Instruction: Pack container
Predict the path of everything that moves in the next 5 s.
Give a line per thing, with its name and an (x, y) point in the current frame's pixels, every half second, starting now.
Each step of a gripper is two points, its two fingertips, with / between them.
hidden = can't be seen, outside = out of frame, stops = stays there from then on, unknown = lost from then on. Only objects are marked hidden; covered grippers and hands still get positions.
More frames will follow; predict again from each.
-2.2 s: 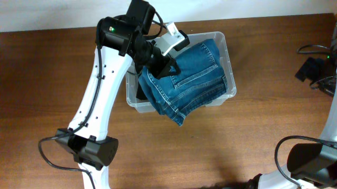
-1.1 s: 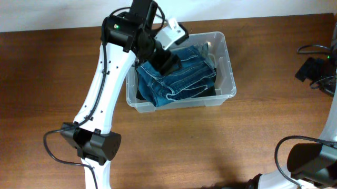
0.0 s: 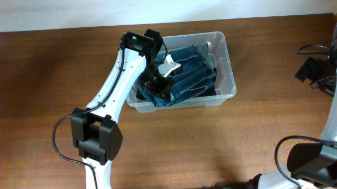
folded blue jeans: (176, 76) (176, 72) (176, 69) (175, 63) (175, 57) (174, 54) (174, 54) (174, 54) (174, 54) (174, 54) (178, 56)
clear plastic bin: (180, 72) (180, 69) (179, 65) (179, 61) (179, 57) stops
robot's left gripper: (169, 99)/(169, 99) (168, 95)/(168, 95) (165, 90)/(165, 90) (163, 81)/(163, 81) (160, 73)/(160, 73) (149, 58)/(164, 62) (125, 56)/(149, 47) (122, 72)/(141, 53) (121, 76)/(136, 57) (124, 82)/(134, 71) (129, 86)/(137, 76)

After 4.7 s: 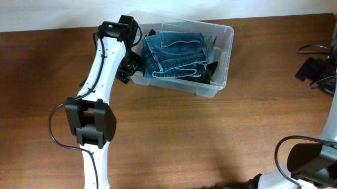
folded blue jeans: (175, 55) (179, 57) (183, 58) (184, 58) (184, 57) (184, 57) (184, 57) (184, 57) (184, 57) (183, 57) (182, 55)
robot's left gripper: (125, 84)/(134, 73) (132, 89)/(140, 79) (144, 91)/(152, 83) (143, 95)/(156, 81) (140, 89)/(154, 74) (164, 62)/(176, 62) (180, 75)/(180, 75) (177, 86)/(177, 86) (177, 86)/(177, 86) (178, 85)/(178, 85) (174, 79)/(174, 79)

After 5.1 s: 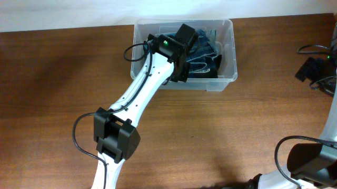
folded blue jeans: (182, 55) (180, 54) (180, 54) (180, 59) (182, 63) stops
clear plastic bin: (184, 55) (183, 54) (183, 54) (184, 59) (186, 62) stops
robot's left gripper: (173, 77)/(173, 77) (171, 75)/(173, 75) (172, 75)/(176, 75) (178, 86)/(180, 86) (182, 86)/(201, 86) (184, 72)/(212, 76) (184, 59)/(190, 60) (178, 73)/(178, 73) (170, 65)/(187, 67) (159, 59)/(189, 63) (155, 67)/(184, 71)

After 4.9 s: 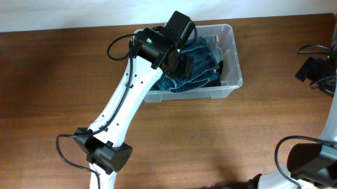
robot's left gripper: (155, 67)/(184, 71) (157, 67)/(186, 73) (173, 64)/(196, 84) (146, 61)/(171, 78) (116, 91)/(143, 105) (96, 121)/(125, 131) (99, 122)/(128, 131) (94, 118)/(123, 124) (84, 117)/(115, 120) (88, 120)/(117, 124) (88, 120)/(117, 124)

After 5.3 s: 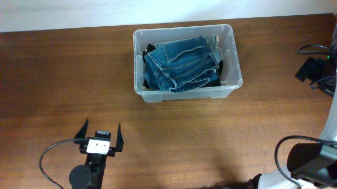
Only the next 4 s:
robot's right gripper: (305, 79)/(336, 95) (306, 79)/(336, 94) (300, 38)/(333, 56) (266, 82)/(298, 92) (252, 103)/(281, 107) (245, 104)/(273, 106) (241, 108)/(268, 111) (239, 110)/(266, 113) (239, 111)/(266, 113)

